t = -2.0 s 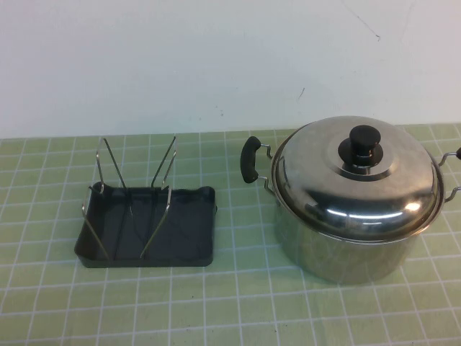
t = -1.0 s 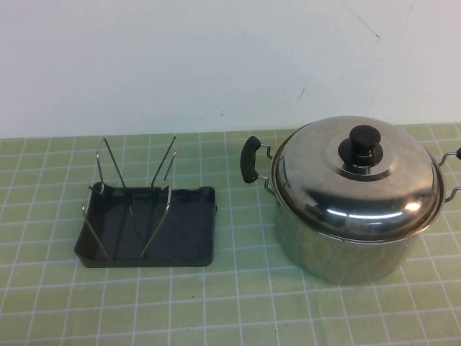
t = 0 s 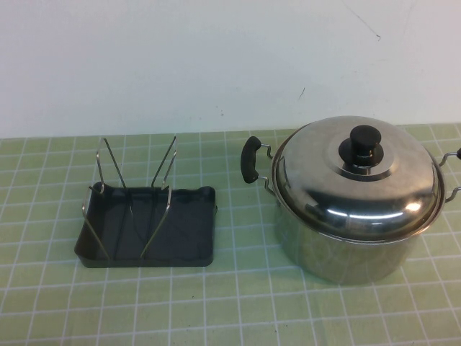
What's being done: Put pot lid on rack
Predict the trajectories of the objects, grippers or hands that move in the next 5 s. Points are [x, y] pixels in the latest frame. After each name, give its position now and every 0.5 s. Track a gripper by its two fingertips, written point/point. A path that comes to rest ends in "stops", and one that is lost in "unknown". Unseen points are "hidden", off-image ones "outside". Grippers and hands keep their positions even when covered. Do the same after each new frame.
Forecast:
steel pot lid with black knob: [357, 177] [357, 177] [357, 177] [357, 177] [357, 177] [357, 177] [357, 177] [361, 146] [392, 109] [394, 110] [387, 121]
robot's left gripper: outside outside outside outside outside outside outside outside outside outside [50, 267]/[50, 267]
robot's right gripper: outside outside outside outside [423, 133]/[423, 133] [357, 124]/[388, 110] [331, 141]/[375, 127] [349, 116]/[374, 109] [419, 17]/[454, 7] [405, 41]/[439, 25] [394, 48]/[427, 31]

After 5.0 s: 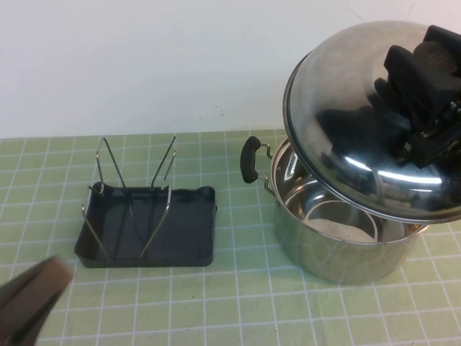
steel pot lid with black knob: [387, 121] [385, 98] [369, 100] [326, 74] [235, 61] [185, 101] [154, 150] [141, 164] [127, 177] stops
robot's left gripper: [50, 267]/[50, 267] [180, 171]/[190, 158] [321, 95]/[348, 84] [359, 72]/[370, 68] [273, 41]/[283, 43] [198, 114]/[207, 117] [193, 156]/[201, 159] [172, 168]/[198, 178] [94, 161]/[96, 162] outside outside
robot's right gripper: [394, 48]/[427, 31] [405, 16]/[438, 2] [382, 33]/[415, 13] [372, 52]/[408, 30] [421, 46]/outside [425, 66]/outside [424, 72]/outside [431, 73]/outside outside outside outside

